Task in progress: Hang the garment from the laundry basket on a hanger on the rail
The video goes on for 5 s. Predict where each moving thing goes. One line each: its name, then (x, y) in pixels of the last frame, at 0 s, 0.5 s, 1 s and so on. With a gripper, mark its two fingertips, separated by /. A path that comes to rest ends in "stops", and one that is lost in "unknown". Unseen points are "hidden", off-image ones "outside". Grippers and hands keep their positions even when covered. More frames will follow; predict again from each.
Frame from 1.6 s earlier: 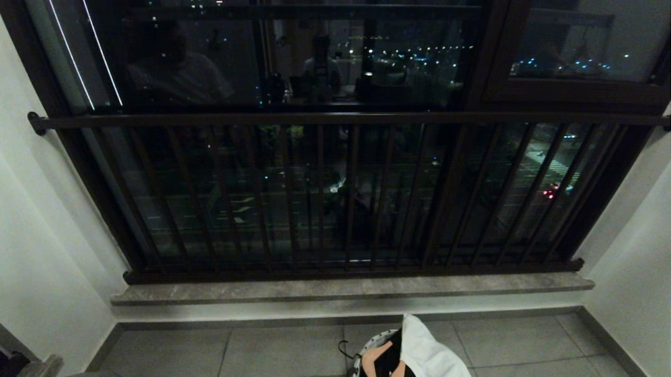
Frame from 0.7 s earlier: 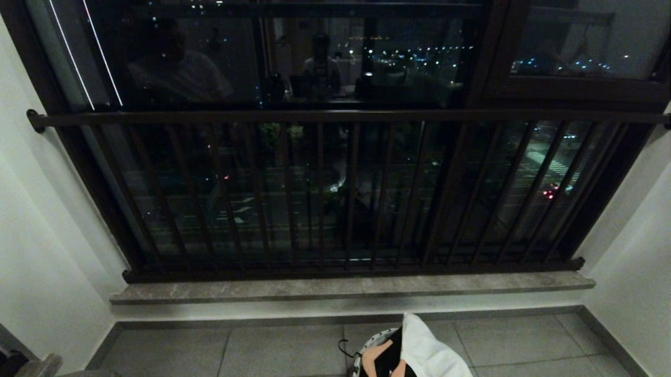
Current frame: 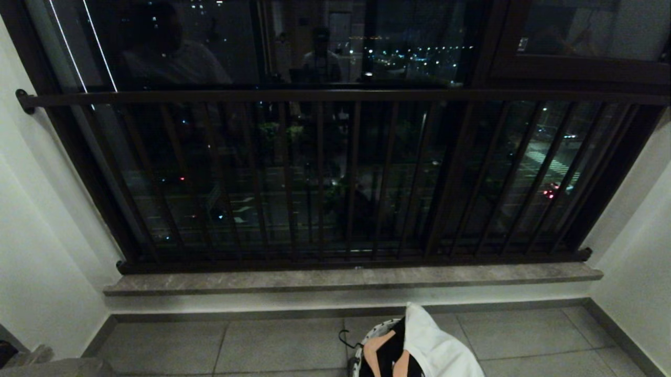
white T-shirt on wooden hanger: (438, 351) (447, 344) (455, 338) (463, 331) (469, 326) (472, 322) (478, 313) (485, 306) (495, 297) (507, 290) (518, 284)

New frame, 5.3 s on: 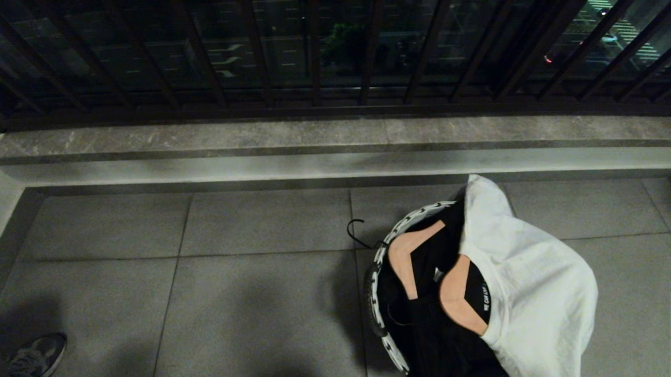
white T-shirt on wooden hanger: (522, 282) (522, 282) (522, 282) (522, 282) (522, 282) (522, 279) (520, 265) (565, 233) (604, 229) (623, 255) (634, 288)
robot's right gripper: outside (553, 345)/(553, 344) (499, 343)/(501, 311) (480, 342)/(487, 295) (477, 347)/(486, 296) (480, 337)/(485, 310) (484, 317)/(487, 303) (524, 251)/(533, 238) (631, 227)/(642, 213) outside outside

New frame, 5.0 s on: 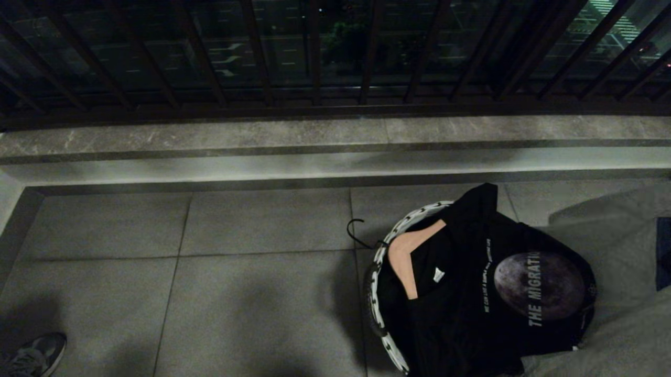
white T-shirt on wooden hanger: (634, 288) (634, 322) (634, 317) (634, 309) (629, 330) (627, 338) (624, 345) stops

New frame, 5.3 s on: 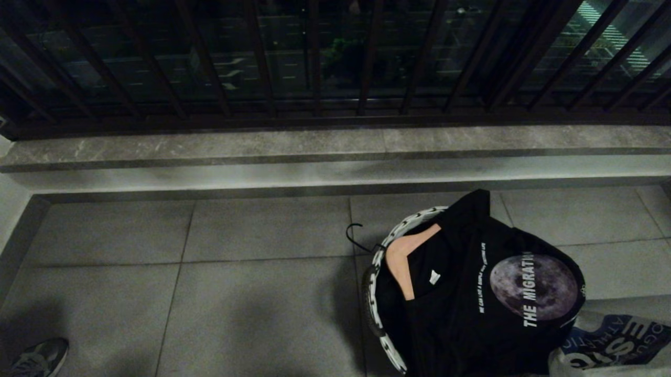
white T-shirt on wooden hanger: (621, 345) (617, 349) (617, 360) (624, 371) hidden hidden hidden hidden hidden hidden hidden

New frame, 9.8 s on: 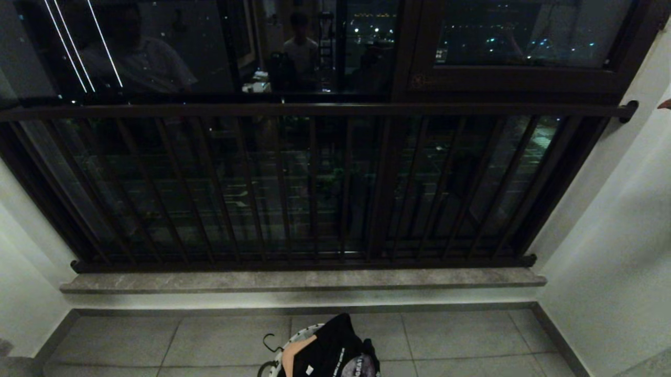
white T-shirt on wooden hanger: hidden hidden hidden (627, 291) (592, 251) (556, 212) (533, 183) (529, 170) (533, 160) (539, 154) (533, 151)
robot's right gripper: outside outside outside outside (627, 142)/(610, 135) (599, 146)/(588, 136) (582, 114)/(574, 105) (588, 89)/(581, 82) (591, 82)/(585, 76) (588, 71)/(582, 65) (580, 69)/(574, 63)

